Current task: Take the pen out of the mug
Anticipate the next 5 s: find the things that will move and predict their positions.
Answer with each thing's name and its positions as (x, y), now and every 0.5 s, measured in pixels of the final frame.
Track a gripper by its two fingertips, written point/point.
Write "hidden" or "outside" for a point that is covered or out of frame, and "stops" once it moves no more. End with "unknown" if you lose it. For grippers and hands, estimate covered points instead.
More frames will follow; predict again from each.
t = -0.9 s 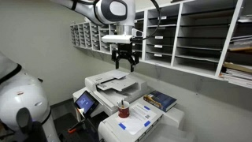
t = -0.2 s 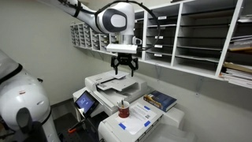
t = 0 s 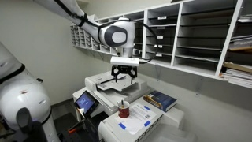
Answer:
orange and black pen: (123, 108) (123, 108) (123, 108) (123, 108) (123, 108) (123, 108) (123, 108) (123, 106) (125, 101) (129, 103) (131, 120)
gripper: (131, 82)/(117, 81) (123, 94)/(111, 94) (124, 95)/(113, 95) (126, 99)/(117, 100) (127, 102)/(120, 103) (126, 104)/(120, 105) (124, 107)/(120, 108) (123, 106)/(122, 106) (124, 97)/(122, 97) (133, 99)/(131, 99) (133, 118)/(131, 117)

